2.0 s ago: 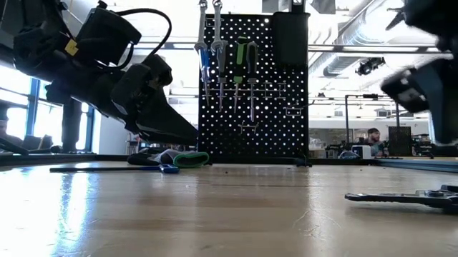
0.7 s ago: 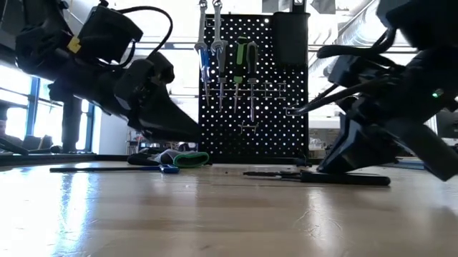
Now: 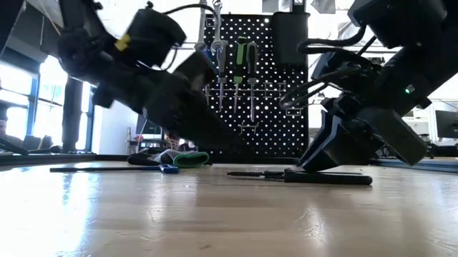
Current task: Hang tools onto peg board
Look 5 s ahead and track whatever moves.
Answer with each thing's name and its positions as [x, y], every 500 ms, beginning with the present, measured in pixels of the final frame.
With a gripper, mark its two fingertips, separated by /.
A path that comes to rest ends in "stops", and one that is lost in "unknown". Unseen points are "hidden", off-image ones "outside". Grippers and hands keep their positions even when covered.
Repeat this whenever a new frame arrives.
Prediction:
black tin snips: [301, 177] [299, 177] [303, 176] [309, 176] [311, 176] [311, 177] [313, 177] [304, 179] [298, 182] [293, 183] [293, 183]
robot's left gripper: [243, 147]/[242, 144] [259, 161]/[258, 163] [247, 176]/[245, 178] [247, 192]/[246, 196] [247, 192]/[246, 195] [248, 191]/[247, 195] [249, 190]/[249, 193] [248, 187]/[249, 191] [250, 182]/[252, 186] [248, 141]/[249, 144] [248, 137]/[238, 142]
robot's right gripper: [304, 169]/[302, 163] [301, 153]/[298, 147] [325, 155]/[319, 151] [336, 162]/[329, 158] [375, 142]/[372, 143] [379, 159]/[384, 172] [347, 178]/[351, 189] [316, 201]/[318, 206] stops

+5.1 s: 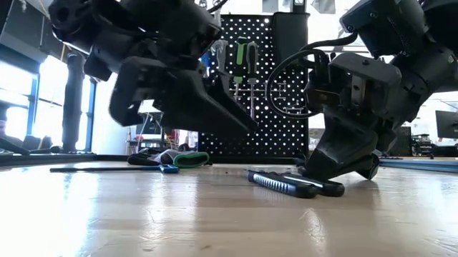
black tin snips: [293, 183] [300, 184] [316, 186] [322, 185] [331, 182] [333, 182] [319, 181] stops
robot's left gripper: [255, 130]/[245, 136] [274, 165]/[261, 174] [299, 184]/[289, 188] [303, 178]/[300, 186] [305, 191]/[305, 200] [306, 190]/[307, 199] [307, 155]/[306, 160] [298, 156]/[289, 160] [305, 147]/[298, 155] [305, 169]/[300, 181] [303, 178]/[298, 189]
robot's right gripper: [316, 204]/[317, 205] [322, 192]/[324, 201] [329, 191]/[332, 201] [320, 171]/[324, 186] [319, 173]/[322, 185] [379, 163]/[382, 171] [376, 182]/[380, 190] [370, 179]/[373, 186] [363, 175]/[367, 184] [354, 181]/[359, 189] [335, 182]/[340, 192]

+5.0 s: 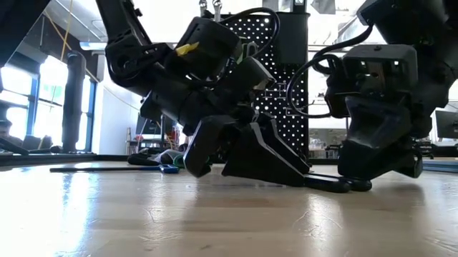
black tin snips: [319, 181] [317, 181] [319, 179] [319, 176] [318, 172] [315, 157] [311, 134] [314, 110] [318, 77] [323, 52] [329, 33]
robot's left gripper: [303, 178]/[298, 189] [302, 179]/[299, 191] [302, 175]/[301, 190] [305, 169]/[304, 184] [306, 167]/[306, 182] [308, 153]/[310, 171] [295, 130]/[297, 151] [272, 94]/[276, 113] [268, 82]/[273, 92] [250, 108]/[250, 110] [239, 116]/[238, 116]
robot's right gripper: [335, 182]/[340, 192] [325, 180]/[331, 191] [327, 174]/[332, 184] [323, 177]/[327, 187] [318, 173]/[322, 183] [320, 168]/[321, 174] [318, 152]/[319, 154] [326, 125]/[326, 127] [319, 93]/[319, 94] [328, 65]/[328, 65] [338, 57]/[338, 58]

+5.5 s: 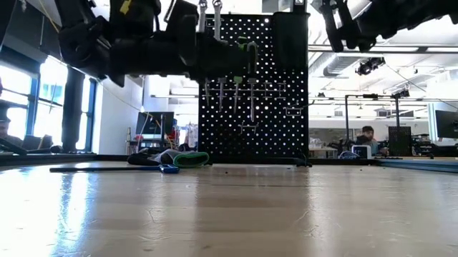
black tin snips: [335, 14] [335, 20] [336, 26] [336, 25] [335, 12] [334, 3] [337, 13] [342, 18] [339, 8] [354, 15] [347, 42]
robot's left gripper: [249, 65]/[252, 59] [248, 61]/[252, 53] [249, 67]/[252, 57] [248, 72]/[251, 61] [248, 71]/[251, 62] [247, 72]/[251, 64] [247, 74]/[251, 67] [247, 78]/[251, 71] stops
robot's right gripper: [334, 33]/[334, 34] [335, 39]/[334, 40] [337, 54]/[336, 55] [333, 41]/[332, 42] [332, 11]/[331, 12] [323, 20]/[322, 20] [319, 48]/[318, 48] [337, 40]/[336, 41] [328, 24]/[328, 24] [350, 37]/[350, 38] [342, 77]/[342, 78]

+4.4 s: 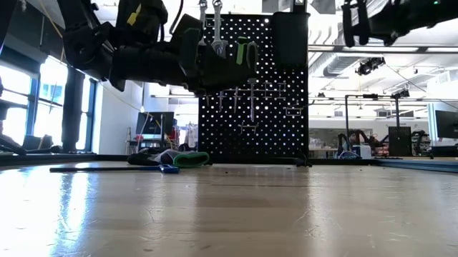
black tin snips: [355, 10] [348, 37] [342, 64] [335, 91] [319, 97] [315, 103] [318, 104] [316, 103] [313, 105] [313, 111] [313, 114]
robot's left gripper: [247, 80]/[250, 74] [247, 81]/[250, 74] [247, 81]/[250, 74] [247, 83]/[250, 77] [246, 86]/[249, 81] [245, 91]/[248, 87] stops
robot's right gripper: [348, 31]/[348, 32] [342, 66]/[342, 67] [339, 97]/[339, 97] [331, 110]/[330, 110] [316, 118]/[316, 118] [314, 123]/[314, 124] [319, 124]/[319, 124] [317, 124]/[317, 125] [314, 122]/[313, 123] [314, 126]/[314, 127] [316, 131]/[316, 134]

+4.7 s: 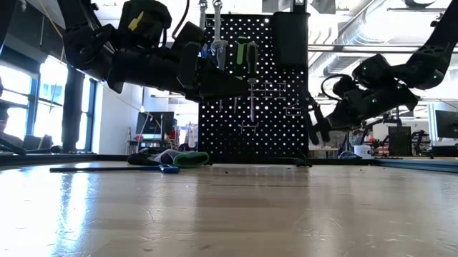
blue-handled hacksaw: [117, 169] [117, 169] [117, 169] [117, 169] [117, 169] [117, 169] [117, 169] [120, 170] [123, 171] [125, 171] [127, 171]
robot's left gripper: [245, 92]/[248, 88] [244, 97]/[247, 93] [233, 117]/[233, 116] [189, 118]/[186, 119] [154, 141]/[150, 143] [145, 168]/[141, 173] [150, 167]/[147, 173] [151, 177]/[151, 178] [157, 171]/[157, 171] [162, 156]/[158, 154] [160, 173]/[155, 174]
robot's right gripper: [314, 127]/[314, 128] [316, 131]/[317, 135] [317, 124]/[317, 131] [330, 106]/[328, 115] [335, 86]/[329, 98] [342, 82]/[333, 95] [337, 64]/[327, 78] [321, 58]/[309, 74] [285, 75]/[276, 89] [227, 124]/[225, 132] [222, 125]/[222, 132]

